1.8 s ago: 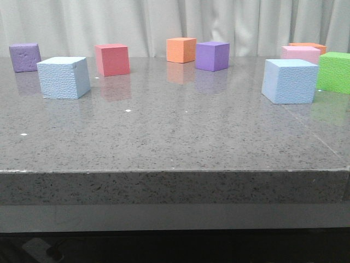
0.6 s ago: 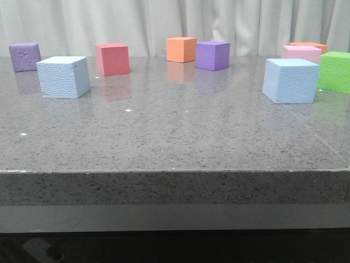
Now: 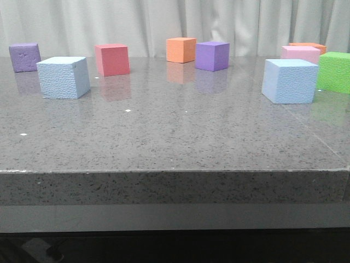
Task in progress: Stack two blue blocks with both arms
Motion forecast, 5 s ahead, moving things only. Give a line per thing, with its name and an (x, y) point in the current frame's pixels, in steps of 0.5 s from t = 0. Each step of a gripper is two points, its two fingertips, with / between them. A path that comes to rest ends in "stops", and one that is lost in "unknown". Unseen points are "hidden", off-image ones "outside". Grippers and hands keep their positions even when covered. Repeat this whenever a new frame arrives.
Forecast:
robot's right gripper: outside outside outside outside outside outside (313, 10)/outside (275, 44)/(314, 44) (266, 79)/(302, 81) (265, 90)/(301, 92) (267, 87)/(298, 88)

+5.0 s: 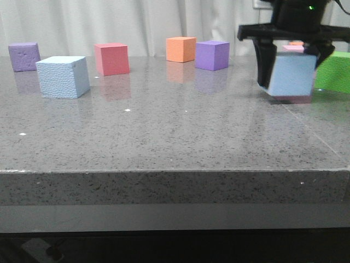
light blue foam block: (288, 74) (219, 32) (204, 54) (191, 73) (188, 82) stops
robot's right gripper: (266, 85)/(297, 86) (193, 42)/(224, 46) (180, 79)/(210, 81) (172, 80)/(201, 82) (169, 79)/(203, 82) (171, 69)/(207, 69) (188, 9)/(228, 16) outside outside stops

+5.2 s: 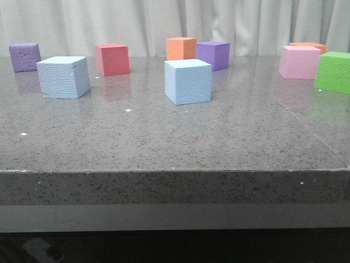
light blue foam block: (63, 77) (63, 77) (63, 77) (63, 77) (78, 59) (111, 16) (175, 8) (188, 32) (189, 39) (189, 43) (189, 45)
robot's left gripper: outside outside (13, 6)/(53, 7) (31, 56)/(67, 57) (38, 55)/(65, 55) outside outside outside/(190, 4) (179, 2)/(190, 10) stops

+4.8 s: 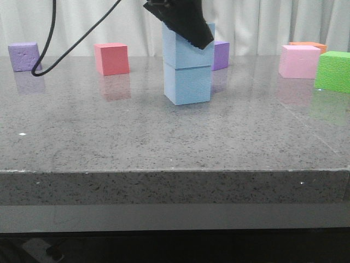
robot's left gripper: (177, 2)/(191, 11) outside outside outside outside outside outside outside outside outside outside

